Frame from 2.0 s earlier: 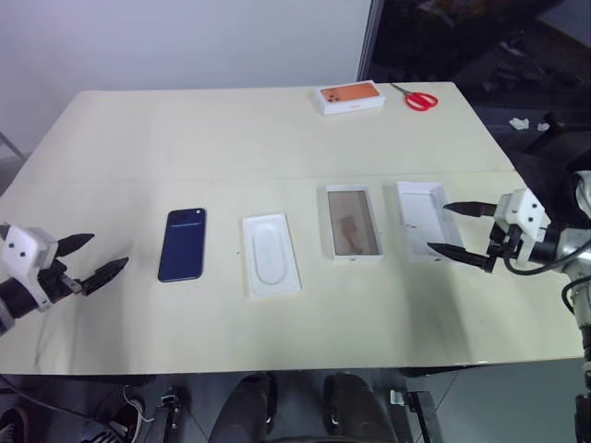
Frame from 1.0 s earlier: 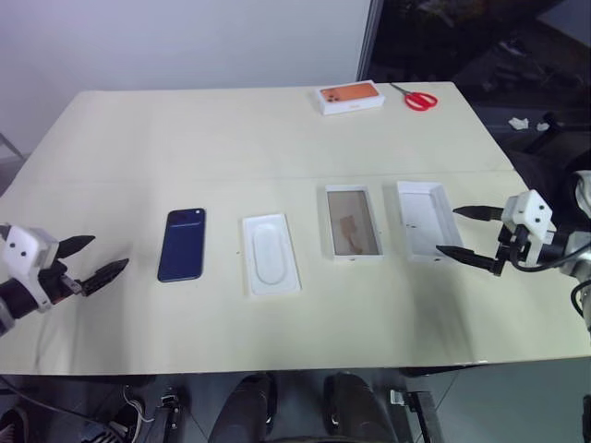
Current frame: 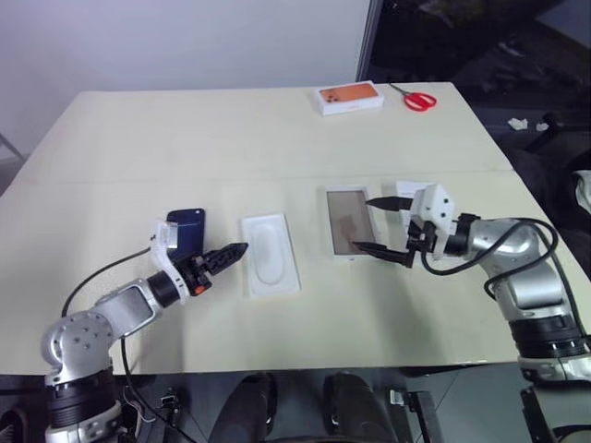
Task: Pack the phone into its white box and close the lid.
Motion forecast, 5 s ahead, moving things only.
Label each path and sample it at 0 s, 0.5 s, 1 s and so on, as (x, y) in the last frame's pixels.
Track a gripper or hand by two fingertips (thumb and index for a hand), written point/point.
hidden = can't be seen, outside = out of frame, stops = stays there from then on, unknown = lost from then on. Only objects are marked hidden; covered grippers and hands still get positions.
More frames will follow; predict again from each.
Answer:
white moulded insert tray: (271, 255) (274, 254) (278, 253) (278, 247) (268, 241) (258, 224) (256, 200) (267, 204) (306, 224) (322, 237) (321, 237)
white box base with brown interior: (354, 223) (355, 224) (358, 224) (358, 224) (359, 224) (357, 227) (330, 234) (324, 239) stops
left gripper: (248, 244)/(246, 247) (263, 246)/(260, 251) (266, 245)/(263, 250) (259, 252)/(258, 255) (250, 246)/(248, 249) (240, 230)/(238, 233) (238, 207)/(237, 211) (249, 211)/(247, 214) (288, 223)/(286, 226) (294, 219)/(291, 224) (282, 213)/(278, 218)
right gripper: (365, 202)/(352, 244) (351, 217)/(341, 260) (346, 231)/(341, 276) (346, 230)/(340, 274) (345, 236)/(339, 270) (342, 256)/(342, 261) (317, 259)/(316, 270) (323, 231)/(319, 270) (369, 218)/(361, 258) (352, 210)/(343, 242) (321, 208)/(315, 224)

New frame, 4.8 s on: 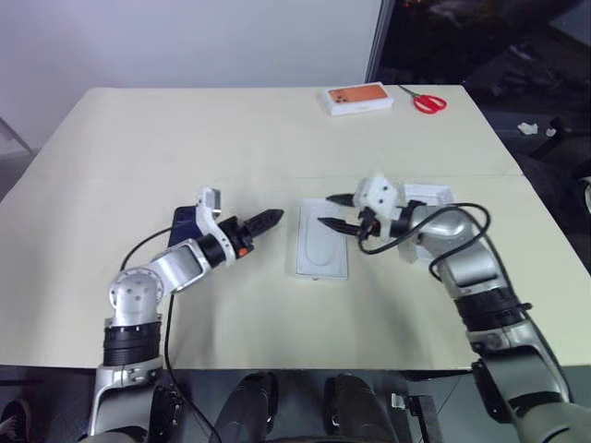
dark blue phone: (188, 243) (184, 244) (182, 245) (177, 245) (175, 246) (189, 243) (197, 243) (201, 244) (200, 241) stops
white moulded insert tray: (322, 237) (318, 237) (317, 237) (312, 237) (309, 237) (316, 239) stops
white box lid with blue phone picture: (436, 223) (431, 222) (429, 221) (425, 220) (422, 219) (429, 223) stops
left gripper: (284, 211)/(280, 217) (279, 215)/(275, 221) (255, 214)/(252, 220) (189, 227)/(185, 232) (151, 247)/(148, 252) (176, 249)/(170, 256) (189, 249)/(182, 256) (195, 247)/(189, 255) (201, 248)/(195, 255) (205, 250)/(200, 256) (206, 254)/(202, 259)
right gripper: (326, 198)/(318, 219) (313, 223)/(310, 231) (310, 221)/(310, 224) (256, 218)/(256, 221) (220, 238)/(220, 242) (219, 250)/(219, 253) (216, 249)/(216, 252) (218, 248)/(218, 251) stops

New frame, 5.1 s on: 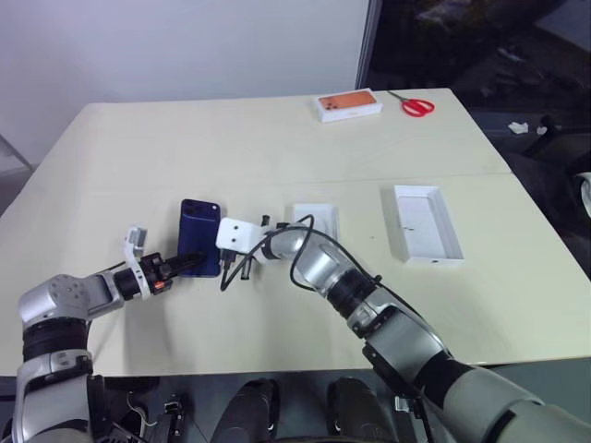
dark blue phone: (199, 238) (207, 237) (209, 231) (211, 225) (215, 228) (216, 224) (215, 216) (244, 220) (261, 233) (262, 237) (262, 240)
white moulded insert tray: (318, 239) (314, 240) (312, 242) (309, 244) (306, 243) (288, 241) (265, 240) stops
white box base with brown interior: (318, 242) (314, 242) (312, 244) (309, 246) (306, 246) (288, 244) (265, 242) stops
left gripper: (206, 255)/(202, 260) (214, 252)/(211, 258) (217, 246)/(214, 252) (220, 241)/(217, 246) (223, 243)/(220, 248) (223, 239)/(220, 245) (223, 232)/(221, 237) (250, 235)/(247, 241) (262, 236)/(258, 243) (253, 232)/(250, 240) (230, 226)/(226, 233)
right gripper: (221, 245)/(221, 251) (254, 209)/(246, 233) (278, 239)/(273, 261) (301, 268)/(300, 290) (306, 272)/(305, 286) (286, 270)/(284, 283) (263, 261)/(257, 291) (295, 232)/(291, 265) (322, 226)/(314, 256) (318, 222)/(311, 251) (313, 215)/(303, 243)

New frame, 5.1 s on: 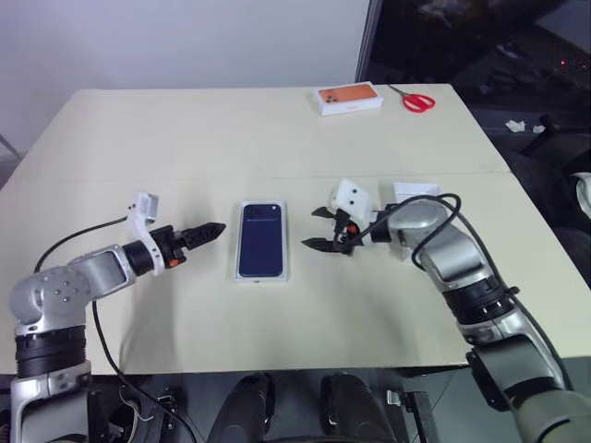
dark blue phone: (261, 240) (261, 240) (290, 240) (336, 239) (346, 242) (339, 240) (337, 240) stops
white moulded insert tray: (261, 240) (261, 240) (290, 241) (336, 240) (346, 243) (339, 241) (337, 240) stops
white box base with brown interior: (261, 242) (261, 242) (291, 242) (336, 242) (347, 244) (340, 242) (338, 241) stops
white box lid with blue phone picture: (427, 222) (427, 222) (441, 227) (447, 230) (447, 230) (438, 226) (436, 224) (436, 224) (436, 224) (433, 222) (420, 216)
left gripper: (225, 224)/(221, 232) (228, 242)/(226, 245) (266, 240)/(265, 244) (312, 234)/(310, 238) (321, 239)/(319, 242) (293, 235)/(291, 238) (246, 211)/(265, 225) (237, 218)/(255, 240) (227, 230)/(245, 260) (233, 230)/(250, 264) (232, 229)/(249, 263)
right gripper: (311, 213)/(301, 242) (296, 236)/(296, 239) (316, 240)/(316, 244) (362, 238)/(362, 242) (371, 231)/(371, 234) (381, 224)/(380, 228) (399, 200)/(379, 218) (403, 220)/(385, 231) (405, 234)/(388, 238) (399, 232)/(394, 235) (402, 231)/(399, 234)

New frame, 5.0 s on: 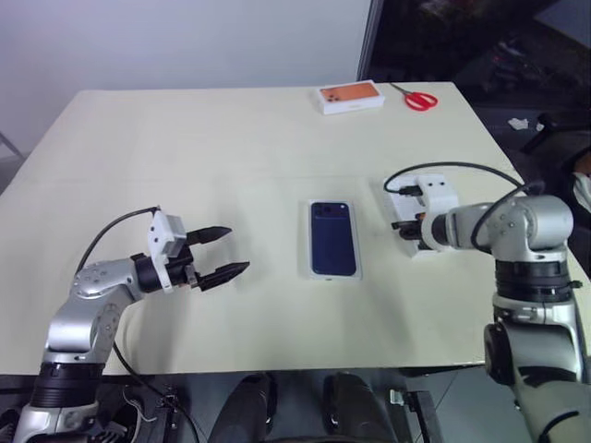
white box base with brown interior: (333, 240) (333, 240) (332, 240) (330, 240) (333, 240) (333, 240) (337, 240) (342, 241) (344, 242) (352, 243) (358, 243)
white box lid with blue phone picture: (420, 216) (314, 161) (281, 177) (285, 204) (294, 225) (323, 236) (324, 236) (326, 236) (338, 237) (349, 239) (357, 237)
left gripper: (232, 229)/(249, 263) (223, 211)/(244, 243) (232, 211)/(249, 234) (257, 221)/(265, 233) (282, 227)/(283, 230) (318, 229)/(318, 232) (305, 233)/(305, 236) (298, 240)/(298, 244) (310, 242)/(310, 246) (319, 244)/(319, 247) (328, 237)/(328, 240)
right gripper: (402, 231)/(399, 234) (304, 175)/(307, 179) (275, 187)/(282, 195) (278, 204)/(289, 221) (303, 212)/(320, 236) (387, 196)/(360, 212) (369, 211)/(358, 221) (356, 229)/(355, 233) (364, 234)/(364, 237) (376, 237)/(376, 241) (381, 239)/(381, 243)

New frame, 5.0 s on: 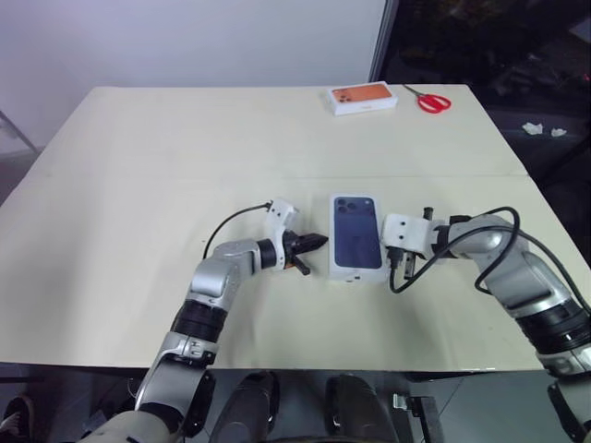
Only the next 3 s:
left gripper: (328, 237)/(328, 240) (332, 243)/(331, 246) (331, 246)/(331, 248) (338, 241)/(338, 244) (347, 237)/(346, 240) (343, 246)/(342, 248) (244, 209)/(265, 232)
right gripper: (381, 239)/(381, 243) (385, 246)/(385, 249) (387, 250)/(387, 254) (383, 251)/(383, 255) (371, 258)/(370, 261) (346, 245)/(346, 247) (359, 205)/(348, 244)
human hand on the left: outside outside outside outside (536, 159)/(536, 169) (577, 162)/(563, 178) (528, 165)/(521, 170)
human hand on the right: outside outside outside outside (577, 170)/(573, 179) outside (561, 208)/(556, 213)

